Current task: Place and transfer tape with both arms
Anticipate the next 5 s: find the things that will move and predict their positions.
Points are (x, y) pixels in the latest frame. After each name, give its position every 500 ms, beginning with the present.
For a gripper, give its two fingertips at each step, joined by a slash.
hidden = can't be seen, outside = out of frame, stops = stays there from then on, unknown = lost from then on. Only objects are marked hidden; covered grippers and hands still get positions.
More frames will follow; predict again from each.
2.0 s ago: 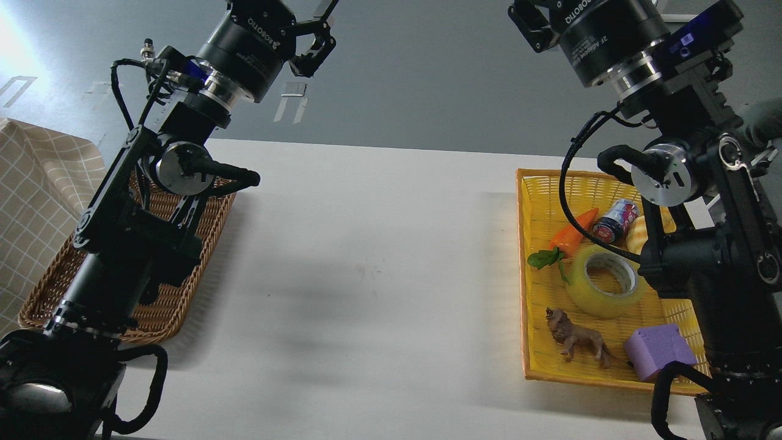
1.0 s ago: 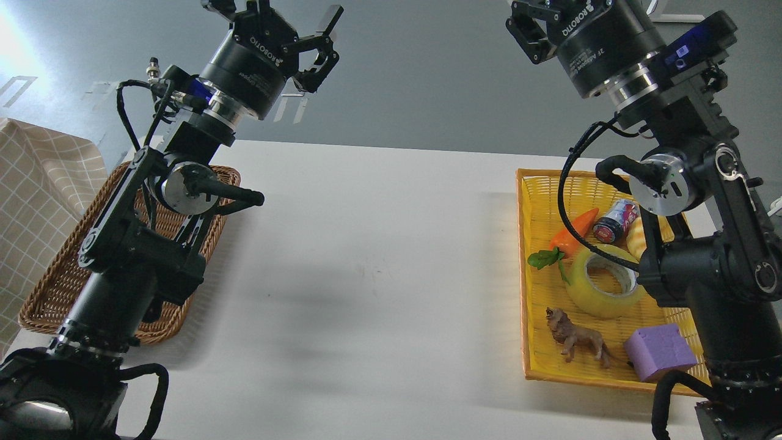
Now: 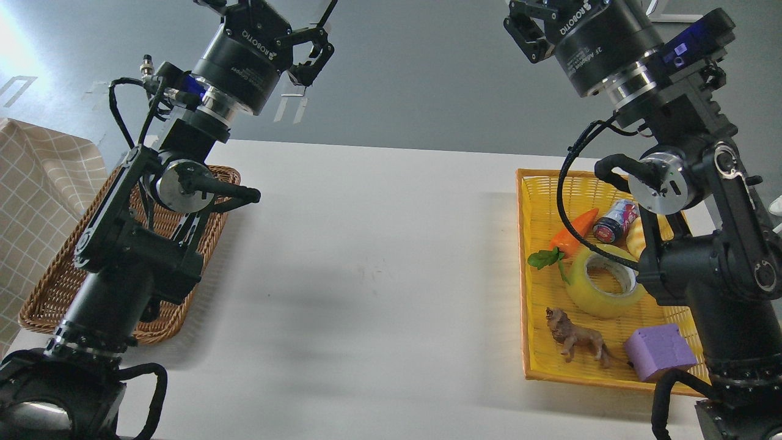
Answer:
robot's left gripper: outside outside outside/(327, 2) outside/(323, 2) outside outside outside outside/(316, 1) outside/(315, 7) outside/(311, 18) outside/(308, 16)
robot's right gripper: outside outside outside outside outside/(583, 10) outside/(706, 38) (684, 115)/(713, 142) (654, 212)/(701, 225) (652, 232)/(701, 242) (657, 233)/(704, 244) (622, 254)/(665, 261)

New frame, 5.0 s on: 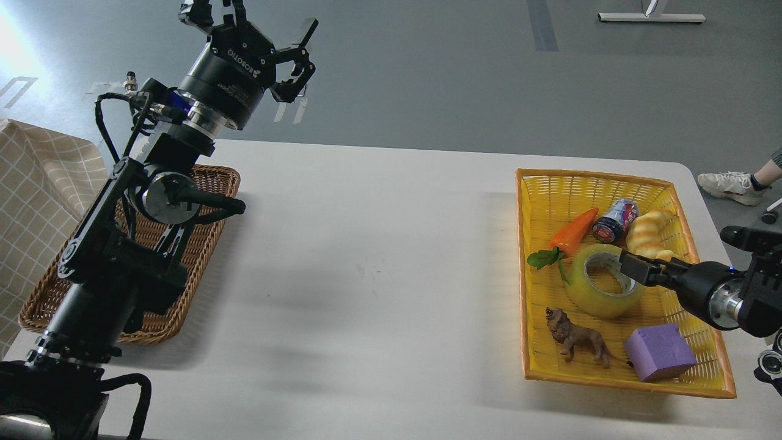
yellow tape roll: (605, 280) (605, 280) (608, 279) (607, 274) (604, 237) (555, 160) (458, 202) (386, 240) (375, 255) (383, 270) (384, 270)
robot's left gripper: outside/(308, 16) outside/(308, 16) outside/(303, 15) outside/(298, 12) outside/(299, 13) outside/(299, 13) outside/(298, 12) outside/(291, 14) outside/(274, 14) outside/(260, 13) outside/(255, 12)
robot's right gripper: (622, 254)/(664, 262) (617, 265)/(653, 272) (629, 270)/(645, 273) (633, 270)/(633, 270) (632, 236)/(632, 236) (590, 147)/(590, 147) (477, 195)/(477, 195) (407, 227)/(407, 227) (395, 242)/(396, 242) (389, 250)/(414, 245) (384, 217)/(428, 213)

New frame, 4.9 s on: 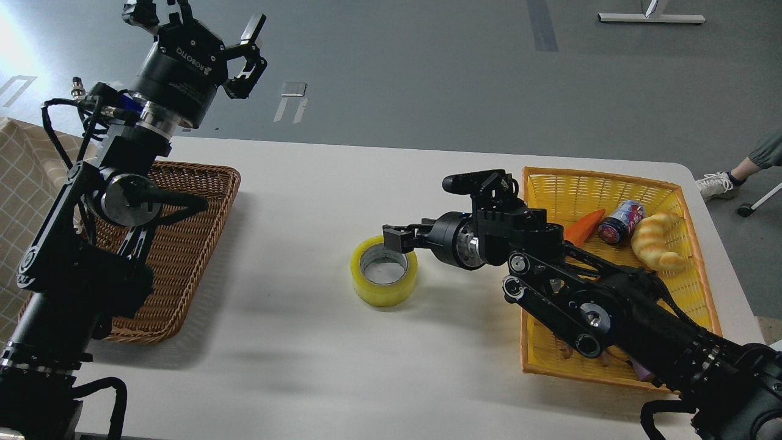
robot's left gripper: outside/(255, 12) outside/(270, 30) outside/(276, 30) outside/(281, 25) outside/(292, 12) (321, 9)/(320, 47) (366, 164)/(325, 146) (393, 218)/(350, 203) (382, 247)/(340, 232) (388, 266)/(348, 246) (382, 260)/(344, 239)
robot's right gripper: (382, 225)/(426, 219) (417, 102)/(458, 119) outside/(503, 40) outside/(556, 7) outside/(548, 12) outside outside outside outside/(536, 5) outside/(536, 15) outside/(539, 30)

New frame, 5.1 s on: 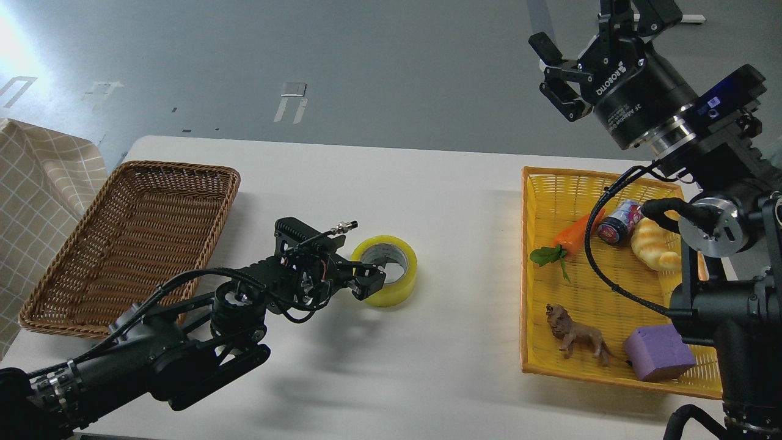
yellow tape roll: (384, 270) (381, 273) (376, 258) (376, 246) (319, 207) (224, 172) (144, 212) (144, 235) (144, 236) (133, 236) (137, 243)
robot's left gripper: (384, 263)/(347, 242) (364, 253)/(364, 253) (361, 248)/(361, 248) (361, 241)/(361, 241) (320, 184)/(320, 184) (196, 153)/(196, 153) (114, 198)/(114, 198) (118, 224)/(118, 224) (123, 224)/(115, 223) (121, 223)/(96, 220) (113, 165)/(69, 170)
robot's right gripper: outside/(538, 30) outside/(542, 45) outside/(546, 53) (592, 1)/(547, 65) (591, 9)/(546, 72) (586, 17)/(543, 79) (573, 32)/(533, 92) (565, 48)/(528, 106) (565, 52)/(528, 110) (571, 56)/(534, 113) (572, 55)/(534, 112)

